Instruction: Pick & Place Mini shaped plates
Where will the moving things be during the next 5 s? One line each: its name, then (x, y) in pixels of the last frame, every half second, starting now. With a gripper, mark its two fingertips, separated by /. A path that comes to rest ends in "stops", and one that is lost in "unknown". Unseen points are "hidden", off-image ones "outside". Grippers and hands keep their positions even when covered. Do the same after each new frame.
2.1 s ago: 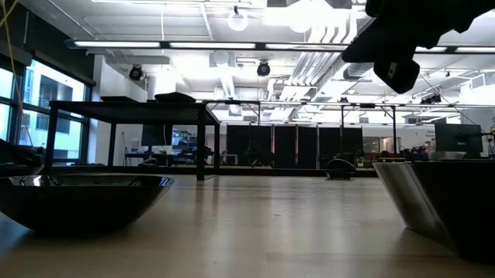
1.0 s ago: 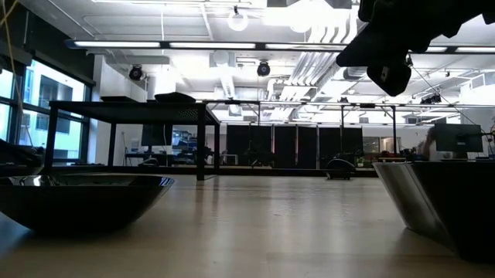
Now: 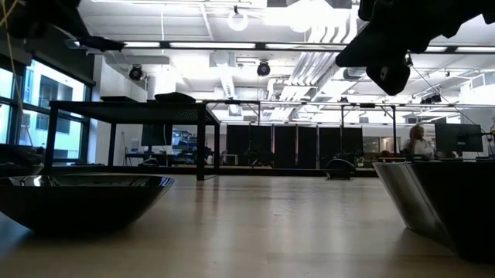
small shallow black plate: (102, 44) (116, 49) (129, 59) (124, 80) (122, 86) (121, 86) (125, 86) (121, 97) stops
robot's left gripper: (90, 40)/(90, 40) (98, 45)/(98, 45) (121, 53)/(121, 53) (111, 76)/(111, 76) (111, 79)/(111, 79) (109, 81)/(109, 81) (114, 81)/(114, 81) (113, 92)/(113, 92) (110, 82)/(117, 78) (123, 41)/(123, 40) (166, 47)/(166, 47)
robot's right gripper: (336, 63)/(336, 64) (326, 70)/(326, 71) (328, 68)/(328, 68) (329, 67)/(329, 67) (329, 67)/(329, 67) (329, 67)/(329, 67) (328, 68)/(328, 69) (328, 68)/(328, 69) (326, 69)/(326, 69) (364, 78)/(364, 78) (438, 131)/(435, 136)

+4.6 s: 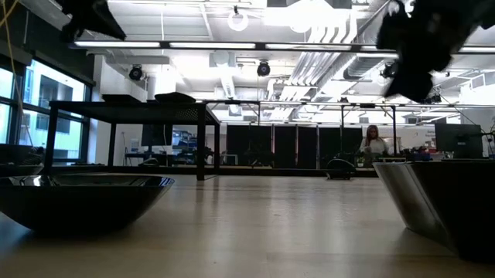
square black mini bowl: hidden hidden hidden (466, 171) hidden hidden (383, 158) (215, 140) (151, 175) stops
robot's left gripper: (127, 41)/(127, 41) (171, 36)/(171, 36) (167, 31)/(167, 30) (163, 37)/(163, 37) (160, 43)/(160, 42) (156, 48)/(156, 48) (153, 52)/(153, 52) (151, 54)/(151, 54) (140, 67)/(140, 67) (135, 106)/(136, 106) (142, 163)/(148, 159)
robot's right gripper: (383, 96)/(383, 96) (442, 137)/(437, 143) (466, 180)/(460, 182) (417, 141)/(418, 142) (408, 119)/(406, 124) (455, 181)/(448, 187) (393, 142)/(393, 142) (235, 142)/(236, 142) (181, 142)/(186, 147) (228, 98)/(229, 98) (285, 74)/(285, 74)

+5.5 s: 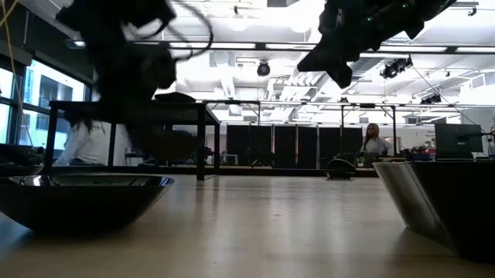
square black mini bowl: (163, 144) (186, 42) (175, 84) (172, 95) stops
rounded glossy black dish: (79, 202) (79, 202) (79, 202) (79, 202) (79, 202) (79, 202) (79, 202) (79, 202) (79, 202) (79, 202) (80, 191)
robot's left gripper: (149, 148)/(150, 147) (174, 50)/(174, 50) (166, 84)/(166, 84) (155, 94)/(155, 94) (154, 96)/(155, 95) (160, 75)/(161, 74) (209, 33)/(209, 33) (207, 22)/(207, 22) (167, 46)/(167, 46) (117, 105)/(114, 98) (96, 174)/(89, 157)
robot's right gripper: (298, 67)/(298, 68) (299, 66)/(299, 66) (299, 65)/(299, 66) (299, 66)/(299, 66) (299, 66)/(299, 66) (301, 57)/(301, 57) (325, 67)/(325, 67) (334, 86)/(334, 87) (334, 112)/(340, 117) (328, 106)/(335, 113) (325, 100)/(329, 108)

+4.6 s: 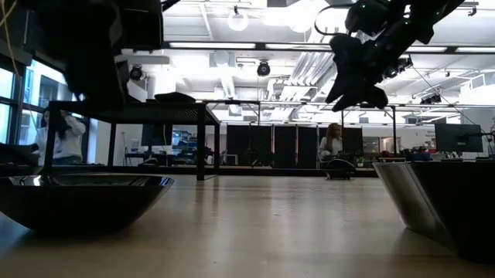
rounded glossy black dish: (79, 202) (80, 188) (90, 195) (98, 191) (101, 188) (101, 186) (109, 174) (173, 91) (184, 74) (175, 89) (176, 94)
robot's left gripper: (119, 109)/(115, 95) (98, 181)/(94, 165) (89, 172)/(85, 156) (104, 180)/(105, 172) (116, 165)/(119, 154) (112, 181)/(111, 174) (112, 166)/(112, 165) (191, 70)/(191, 70) (167, 76)/(167, 76) (155, 85)/(157, 84) (154, 86)/(160, 82)
robot's right gripper: (326, 103)/(332, 111) (325, 100)/(329, 108) (322, 98)/(327, 106) (322, 98)/(326, 105) (321, 97)/(325, 104) (321, 96)/(325, 104) (319, 94)/(323, 102) (317, 93)/(321, 101) (313, 89)/(317, 96) stops

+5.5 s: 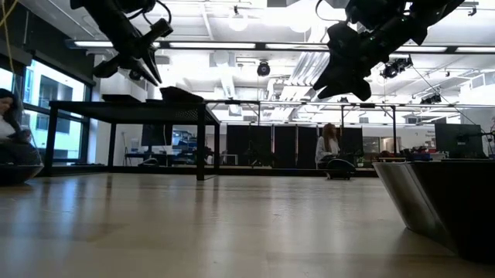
small footed black plate: (339, 175) (339, 175) (339, 175) (339, 175) (335, 174) (333, 174) (333, 175) (327, 169) (309, 154) (235, 153) (174, 172)
robot's left gripper: (158, 85)/(161, 84) (154, 76)/(159, 72) (182, 30)/(182, 30) (177, 31)/(177, 30) (170, 36)/(170, 36) (162, 47)/(162, 47) (161, 46)/(161, 46) (158, 51)/(158, 51) (156, 53)/(156, 53) (147, 53)/(147, 52) (148, 76)/(148, 76)
robot's right gripper: (313, 89)/(318, 97) (315, 93)/(320, 100) (337, 142)/(339, 143) (346, 171)/(356, 173) (345, 168)/(346, 168) (326, 138)/(327, 139) (344, 163)/(357, 165) (342, 177)/(344, 178) (321, 151)/(322, 151) (264, 151)/(264, 151) (177, 162)/(178, 162)

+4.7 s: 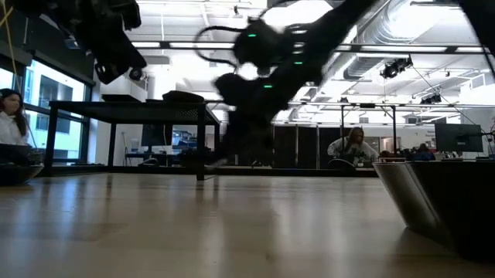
small footed black plate: (198, 160) (159, 181) (159, 181) (159, 181) (158, 180) (158, 179) (155, 167) (141, 115) (128, 75) (125, 86) (123, 95)
robot's left gripper: (144, 64)/(144, 64) (146, 85)/(146, 85) (143, 90)/(143, 90) (165, 108)/(165, 108) (139, 152)/(147, 152) (141, 179)/(151, 178) (156, 154)/(157, 154) (142, 74)/(142, 74) (120, 69)/(120, 69) (117, 77)/(117, 77) (117, 88)/(117, 88)
robot's right gripper: (218, 158)/(218, 158) (176, 159)/(179, 161) (219, 135)/(220, 136) (296, 116)/(296, 117) (327, 108)/(327, 109) (323, 105)/(323, 106) stops

